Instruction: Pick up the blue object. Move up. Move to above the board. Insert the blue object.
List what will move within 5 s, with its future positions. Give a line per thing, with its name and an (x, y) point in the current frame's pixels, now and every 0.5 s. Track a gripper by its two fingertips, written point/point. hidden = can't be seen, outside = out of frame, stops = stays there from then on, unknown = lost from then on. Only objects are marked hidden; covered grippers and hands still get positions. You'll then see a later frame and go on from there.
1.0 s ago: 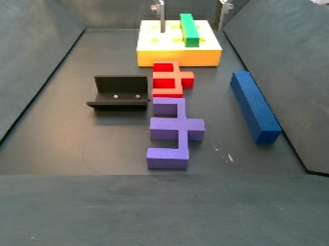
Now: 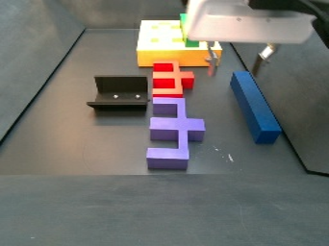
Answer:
blue rectangular bar: (254, 107) (254, 107) (254, 107) (254, 107) (254, 107) (252, 106) (248, 106) (247, 107) (248, 102) (261, 73) (285, 18)
gripper: (213, 74)/(254, 75) (226, 78)/(265, 79) (229, 87)/(267, 88) (228, 95)/(266, 95) (227, 100)/(264, 100) (238, 100)/(255, 100) (235, 101)/(252, 101) (234, 99)/(251, 100) (234, 100)/(251, 100) (240, 75)/(259, 75) outside

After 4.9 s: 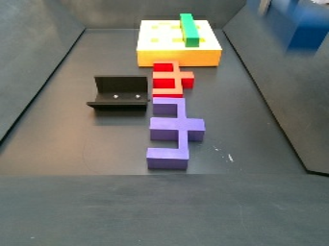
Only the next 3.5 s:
blue rectangular bar: (285, 18) hidden hidden hidden hidden (161, 2) (162, 13) (164, 26)
gripper: (263, 13)/(286, 14) outside outside outside outside outside (153, 9)/(166, 9) (157, 24)/(169, 24)

